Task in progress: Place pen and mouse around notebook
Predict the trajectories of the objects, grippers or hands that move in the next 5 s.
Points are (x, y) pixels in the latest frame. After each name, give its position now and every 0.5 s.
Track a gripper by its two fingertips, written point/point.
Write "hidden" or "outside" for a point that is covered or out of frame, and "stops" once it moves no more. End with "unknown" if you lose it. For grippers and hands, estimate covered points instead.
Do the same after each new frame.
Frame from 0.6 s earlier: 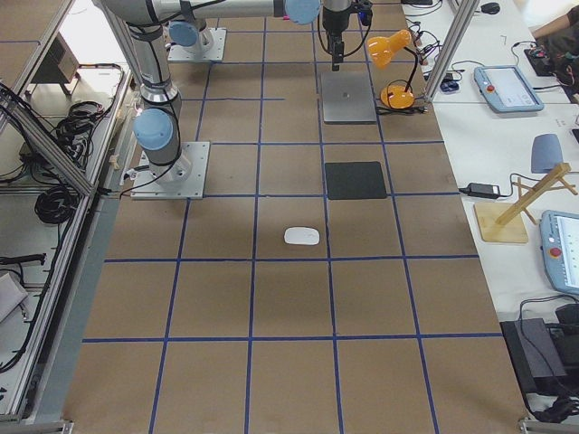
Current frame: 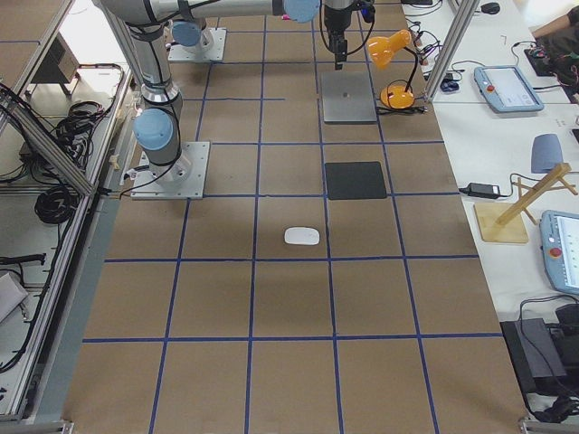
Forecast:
white computer mouse: (301, 236) (301, 236) (301, 236) (301, 236) (301, 236) (301, 236) (305, 233) (314, 225) (324, 217) (334, 202) (346, 182)
pink pen: (294, 17) (294, 17) (294, 17) (294, 17) (294, 17) (297, 22) (298, 34) (296, 60) (293, 86) (291, 97) (289, 98)
right gripper: (338, 70)/(337, 65) (331, 120)/(331, 114) (323, 169)/(324, 163) (319, 208)/(320, 201) (316, 242)/(316, 233) (307, 245)/(308, 235) (305, 244)/(307, 233) (315, 235)/(316, 225) (325, 227)/(325, 217) (336, 211)/(336, 202) (349, 191)/(348, 181)
left gripper: outside outside (313, 19)/(313, 14) (309, 20)/(309, 15) (303, 21)/(303, 16) (308, 23)/(306, 19) (308, 33)/(305, 30) (304, 56)/(300, 54) (299, 79)/(295, 78) (297, 90)/(291, 90) (297, 92)/(288, 92)

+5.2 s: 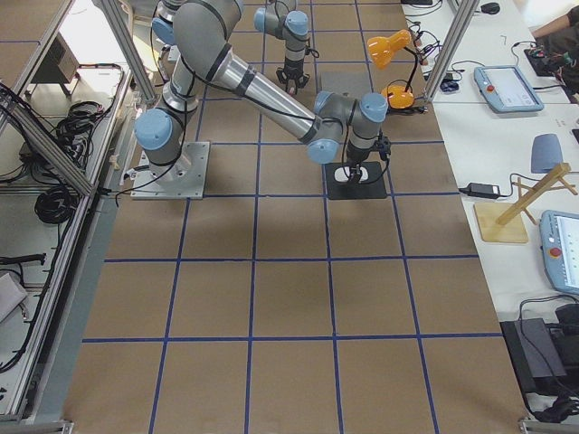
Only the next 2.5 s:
right gripper: (354, 183)/(353, 174) (358, 181)/(357, 173) (362, 180)/(361, 171) (356, 151)/(356, 143) (340, 105)/(340, 99) (327, 85)/(327, 79)

